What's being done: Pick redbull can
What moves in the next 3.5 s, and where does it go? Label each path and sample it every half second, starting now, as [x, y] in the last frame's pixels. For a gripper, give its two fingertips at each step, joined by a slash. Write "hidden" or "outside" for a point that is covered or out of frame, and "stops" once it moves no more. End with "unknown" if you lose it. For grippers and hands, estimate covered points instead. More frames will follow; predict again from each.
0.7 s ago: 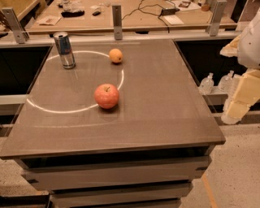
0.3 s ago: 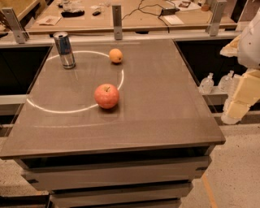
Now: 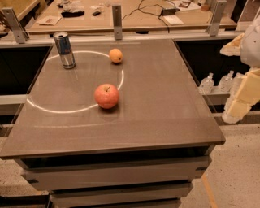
robot gripper: [222, 51]/[228, 119] [232, 51]/[232, 117] [231, 50]/[227, 115] [219, 46]/[213, 109] [190, 38]/[183, 94] [163, 33]/[153, 81] [147, 33]/[134, 75] [122, 27]/[105, 67]

